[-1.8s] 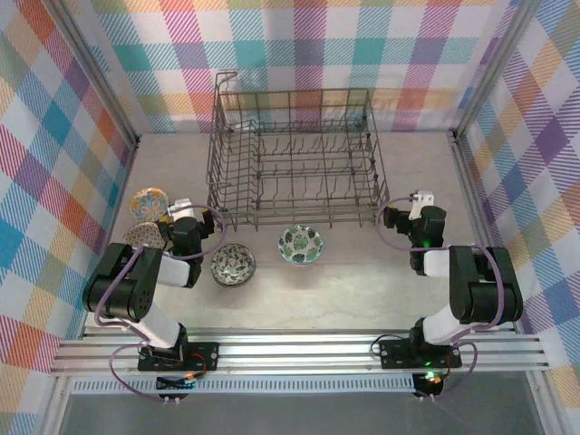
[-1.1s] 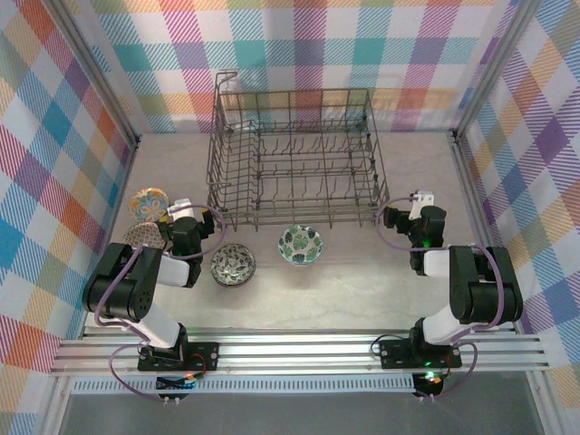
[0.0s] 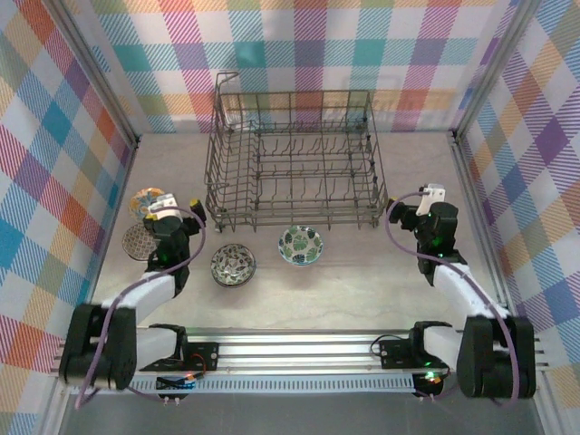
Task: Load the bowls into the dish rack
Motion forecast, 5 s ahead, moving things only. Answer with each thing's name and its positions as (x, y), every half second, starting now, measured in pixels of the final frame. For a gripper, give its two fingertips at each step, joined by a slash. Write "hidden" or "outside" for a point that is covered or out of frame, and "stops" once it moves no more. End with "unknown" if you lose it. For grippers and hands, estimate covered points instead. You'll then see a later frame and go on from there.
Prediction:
green leaf-patterned bowl: (300, 245) (300, 245) (300, 245) (300, 245) (300, 245) (300, 245) (303, 247) (308, 250) stops
robot's left gripper: (158, 211)/(191, 201) (154, 218)/(178, 205) (223, 253)/(242, 248) (260, 254)/(280, 252) (273, 257)/(290, 252) (278, 256)/(289, 253) (283, 255)/(287, 253) (287, 254)/(289, 253) (289, 256)/(292, 255) stops
robot's right gripper: (395, 199)/(426, 202) (394, 212)/(422, 215) (349, 246)/(369, 245) (336, 259)/(353, 258) (342, 264)/(359, 263) (345, 269)/(363, 267) stops

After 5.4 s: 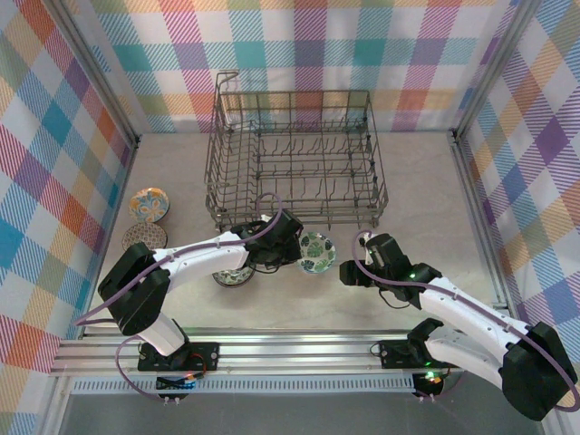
green leaf-patterned bowl: (314, 252) (316, 247) (319, 243) (327, 235) (337, 226) (340, 223) (338, 222) (336, 221) (338, 222) (340, 224) (343, 225)
robot's left gripper: (293, 255)/(294, 255) (296, 250)/(296, 250) (297, 244)/(298, 244) (306, 243)/(307, 243) (315, 226)/(315, 226) (316, 222)/(317, 222) (315, 221)/(315, 221) (313, 220)/(313, 220) (317, 221)/(317, 221) (319, 222)/(320, 222) (320, 222)/(322, 222)
robot's right gripper: (343, 271)/(363, 270) (343, 269)/(363, 268) (338, 258)/(363, 254) (331, 256)/(353, 249) (344, 234)/(360, 230) (349, 222)/(361, 223) (352, 226)/(363, 229) (358, 224)/(366, 227) (357, 226)/(365, 228) (357, 227)/(360, 228) (361, 225)/(362, 226)

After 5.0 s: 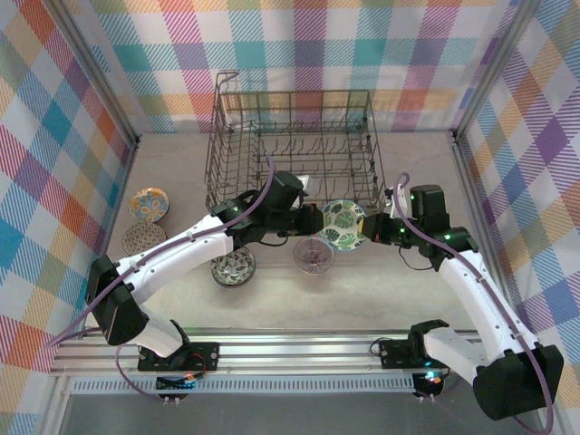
green leaf-patterned bowl: (343, 225) (343, 209) (351, 176) hidden hidden hidden hidden hidden (358, 163) (354, 168) (350, 174)
robot's left gripper: (320, 222)/(322, 222) (297, 203)/(313, 202) (216, 187)/(241, 181) (192, 199)/(216, 188) (193, 198)/(216, 187) (196, 197)/(218, 186) (198, 201)/(220, 190) (199, 203)/(221, 192) stops
robot's right gripper: (361, 225)/(362, 226) (360, 212)/(361, 212) (378, 170)/(379, 170) (382, 165)/(383, 165) (378, 162)/(378, 162) (374, 162)/(374, 162) (370, 159)/(370, 159) (361, 157)/(362, 157) (358, 157)/(359, 156) (351, 160)/(353, 159) (345, 172)/(347, 171)

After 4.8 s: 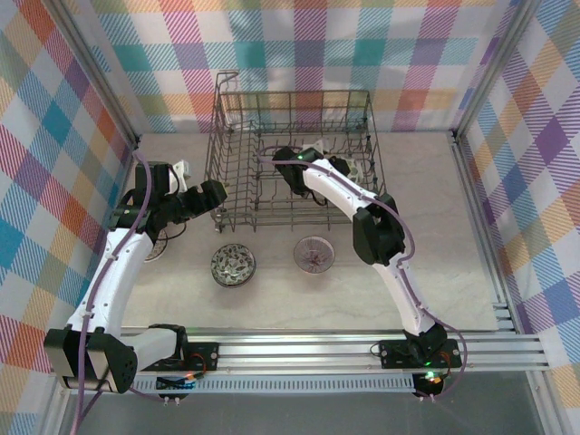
pale purple bowl: (314, 255) (314, 255) (314, 255) (314, 255) (314, 255) (314, 255) (318, 254) (323, 252) (320, 244) (319, 243) (322, 226)
robot's left gripper: (201, 204)/(223, 193) (203, 206)/(224, 195) (215, 212)/(238, 203) (235, 229)/(261, 224) (267, 257)/(294, 253) (282, 261)/(302, 255) (295, 261)/(300, 259) (300, 260)/(301, 260) (300, 247)/(301, 247) stops
robot's right gripper: (345, 168)/(347, 167) (343, 173)/(356, 165) (327, 184)/(353, 172) (332, 197)/(365, 188) (347, 228)/(380, 220) (350, 242)/(382, 234) (348, 241)/(379, 233) (342, 244)/(368, 238) (338, 245)/(357, 241) (339, 241)/(345, 239) (341, 236)/(341, 236)

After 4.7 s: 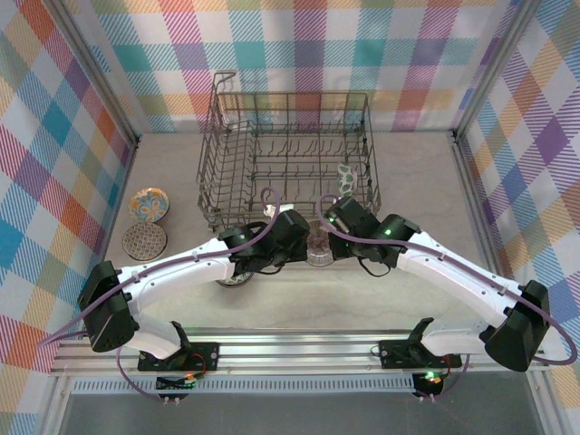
pale purple bowl: (319, 243) (324, 215) (330, 188) hidden hidden hidden hidden hidden hidden hidden hidden
robot's left gripper: (300, 245)/(300, 245) (298, 241)/(311, 240) (270, 214)/(298, 213) (225, 212)/(254, 207) (207, 209)/(236, 202) (202, 199)/(231, 192) (197, 196)/(227, 192) (206, 196)/(233, 193) (196, 191)/(227, 191) (194, 177)/(227, 182) (210, 179)/(241, 184)
robot's right gripper: (340, 240)/(342, 240) (342, 232)/(343, 232) (352, 188)/(352, 188) (355, 167)/(355, 167) (355, 159)/(355, 159) stops

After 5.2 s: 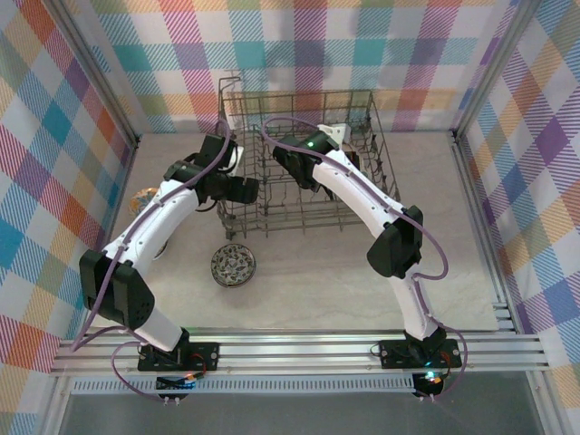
pale purple bowl: hidden hidden hidden hidden hidden hidden (388, 164) (383, 166) (378, 169) (374, 174) (372, 178)
grey wire dish rack: (304, 162) (320, 166) (329, 169) (333, 171) stops
robot's left gripper: (221, 185)/(252, 191) (245, 196)/(274, 205) (260, 205)/(289, 215) (269, 210)/(299, 221) (240, 194)/(273, 200) (223, 197)/(255, 198) (223, 198)/(255, 199) (220, 201)/(251, 201) stops
robot's right gripper: (357, 161)/(357, 161) (381, 164)/(381, 164) (398, 165)/(398, 165) (398, 160)/(399, 160) (400, 157)/(400, 157) (397, 156)/(397, 156) (391, 156)/(392, 156) (386, 161)/(386, 160) (378, 162)/(378, 162) (371, 167)/(374, 166) (367, 173)/(376, 168)

